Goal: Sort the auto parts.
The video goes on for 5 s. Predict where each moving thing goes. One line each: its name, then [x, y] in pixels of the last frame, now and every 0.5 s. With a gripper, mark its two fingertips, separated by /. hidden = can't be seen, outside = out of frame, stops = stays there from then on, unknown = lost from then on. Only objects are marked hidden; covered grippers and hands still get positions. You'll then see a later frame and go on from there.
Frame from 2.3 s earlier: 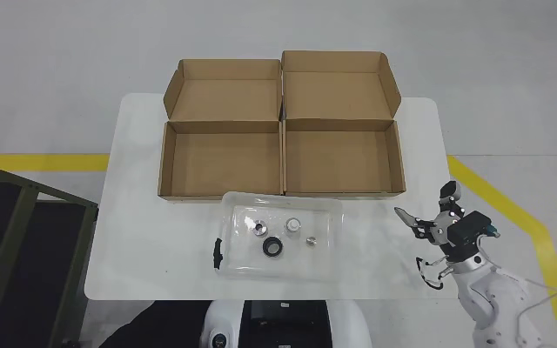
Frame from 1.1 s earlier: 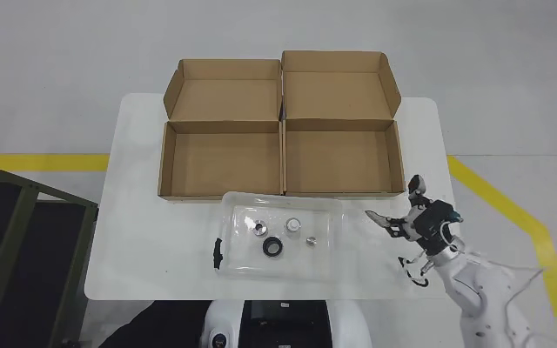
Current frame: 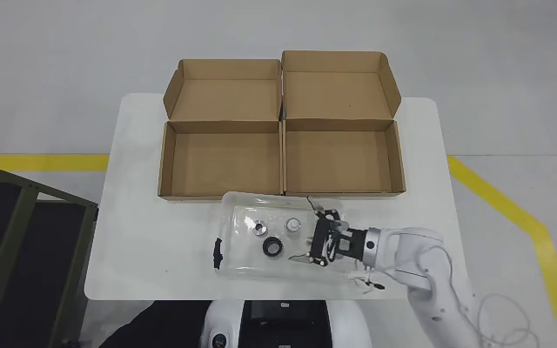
white spray bottle: [293, 226] [293, 226] [293, 226] [293, 227] [295, 223] [302, 209] [318, 193] [340, 188] [339, 197] [322, 176] [314, 159]
robot's right gripper: [290, 261]/[305, 200] [288, 261]/[300, 204] [287, 246]/[296, 208] [286, 235]/[290, 218] [288, 233]/[291, 216] [288, 224]/[294, 204] [312, 201]/[321, 177] [334, 198]/[344, 171] [342, 217]/[353, 189] [315, 178]/[324, 158] [307, 165]/[317, 150]

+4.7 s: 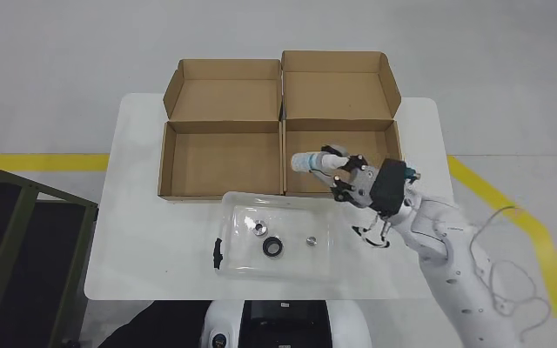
robot's right gripper: [311, 168]/[320, 151] [308, 161]/[317, 147] [303, 158]/[312, 147] [303, 157]/[312, 147] [297, 164]/[320, 136] [297, 201]/[326, 146] [300, 250]/[316, 189] [302, 268]/[312, 210] [305, 262]/[315, 210] [305, 257]/[312, 219] [306, 252]/[309, 229]

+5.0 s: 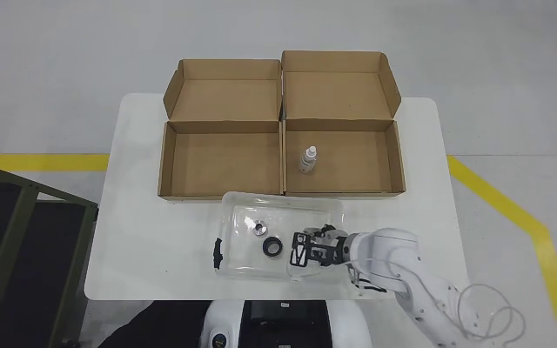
small translucent part with metal top: hidden hidden hidden [287, 215] [285, 191] [319, 160] [342, 156] [312, 168] [331, 169] stops
robot's right gripper: [306, 252]/[309, 229] [302, 241]/[303, 234] [294, 234]/[296, 226] [281, 222]/[284, 213] [282, 196]/[286, 185] [318, 165]/[325, 152] [342, 161]/[349, 147] [312, 172]/[317, 161] [326, 169]/[331, 161] [332, 166]/[336, 160] [330, 165]/[334, 159]

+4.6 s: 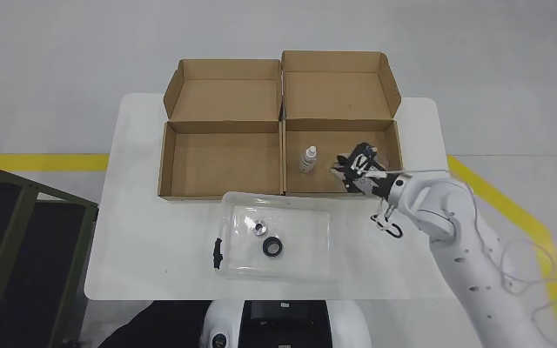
robot's right gripper: [331, 167]/[335, 161] [329, 165]/[333, 160] [326, 164]/[329, 159] [320, 170]/[331, 155] [318, 169]/[332, 147] [307, 207]/[322, 173] [291, 252]/[301, 208] [281, 266]/[288, 221] [276, 265]/[282, 221] [268, 268]/[272, 228] [266, 257]/[269, 232]

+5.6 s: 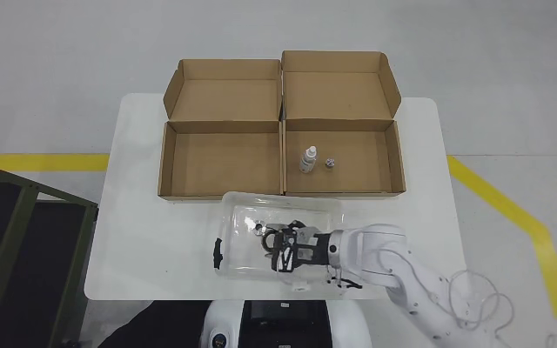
black cylindrical sleeve: [272, 241] [274, 215] [280, 189] [304, 159] [328, 144] [299, 152] [274, 163] [262, 168] [249, 162] [239, 161] [238, 162]
robot's right gripper: [266, 254]/[269, 226] [263, 232]/[271, 202] [270, 201]/[282, 168] [295, 174]/[312, 138] [325, 159]/[342, 121] [293, 163]/[308, 128] [261, 178]/[274, 149] [250, 178]/[262, 153] [240, 171]/[251, 148] [229, 171]/[239, 149] [225, 168]/[235, 147]

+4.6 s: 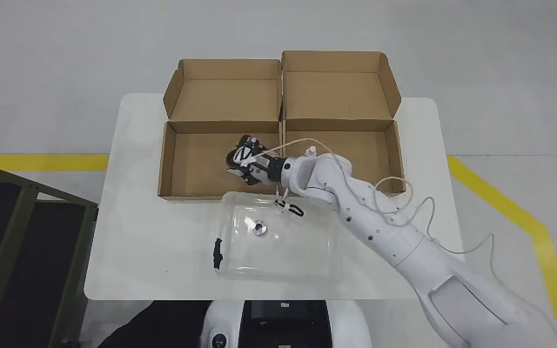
robot's right gripper: [228, 170]/[238, 148] [225, 169]/[235, 148] [226, 170]/[236, 150] [223, 176]/[241, 140] [219, 199]/[237, 145] [241, 233]/[251, 170] [254, 255]/[260, 196] [258, 255]/[262, 206] [258, 246]/[262, 209] [254, 244]/[258, 214] [253, 236]/[255, 221]

